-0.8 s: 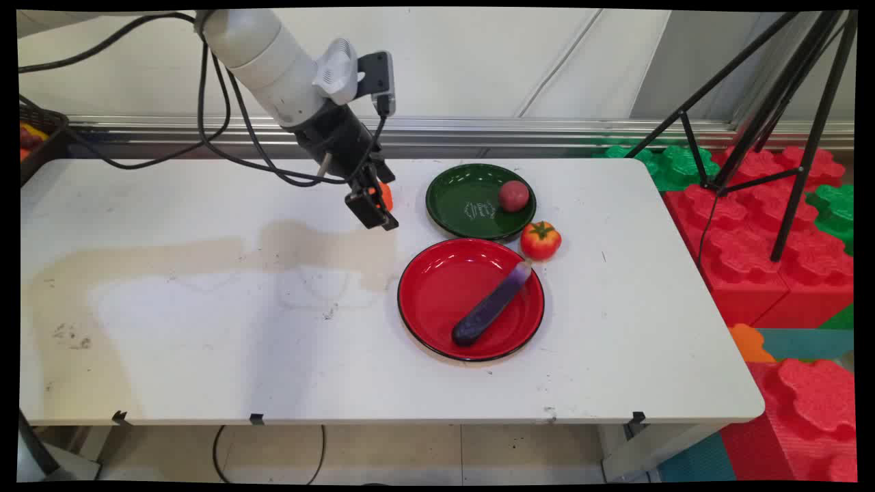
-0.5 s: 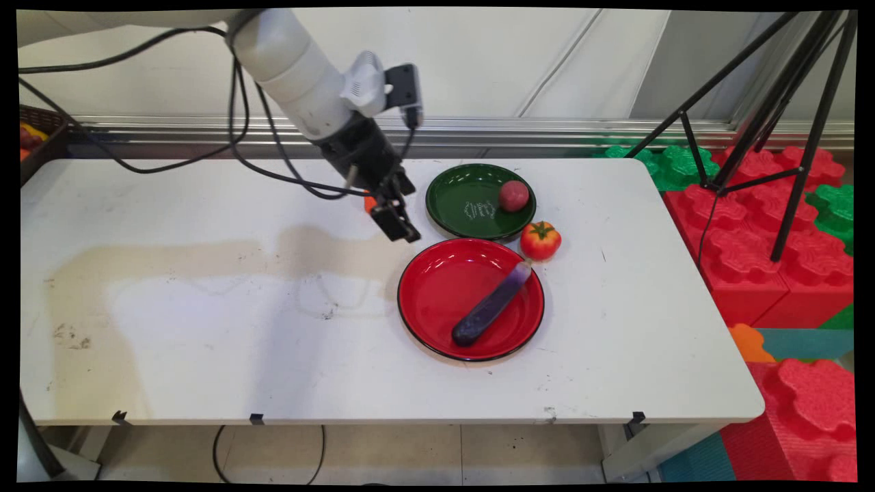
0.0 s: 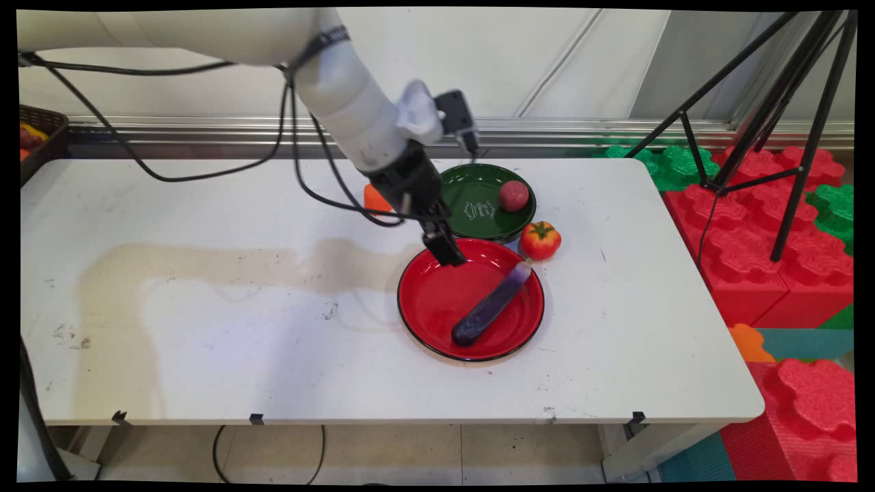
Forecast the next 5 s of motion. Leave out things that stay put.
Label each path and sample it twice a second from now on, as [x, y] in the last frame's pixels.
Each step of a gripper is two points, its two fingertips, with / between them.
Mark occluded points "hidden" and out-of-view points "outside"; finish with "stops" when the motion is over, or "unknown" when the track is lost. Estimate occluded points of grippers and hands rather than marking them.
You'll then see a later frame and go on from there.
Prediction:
purple eggplant: [491, 306] [491, 306] [491, 306] [491, 306] [491, 302] [486, 284] [445, 234] [389, 210] [362, 224] [363, 241] [366, 249]
black robot gripper: [459, 262]/[448, 216] [489, 292]/[472, 247] [507, 312]/[480, 271] [512, 326]/[483, 286] [504, 314]/[487, 292] [499, 295]/[484, 275] [457, 244]/[443, 222] [403, 221]/[388, 199] [376, 234]/[361, 212] [375, 249]/[360, 229] [377, 256]/[362, 236]

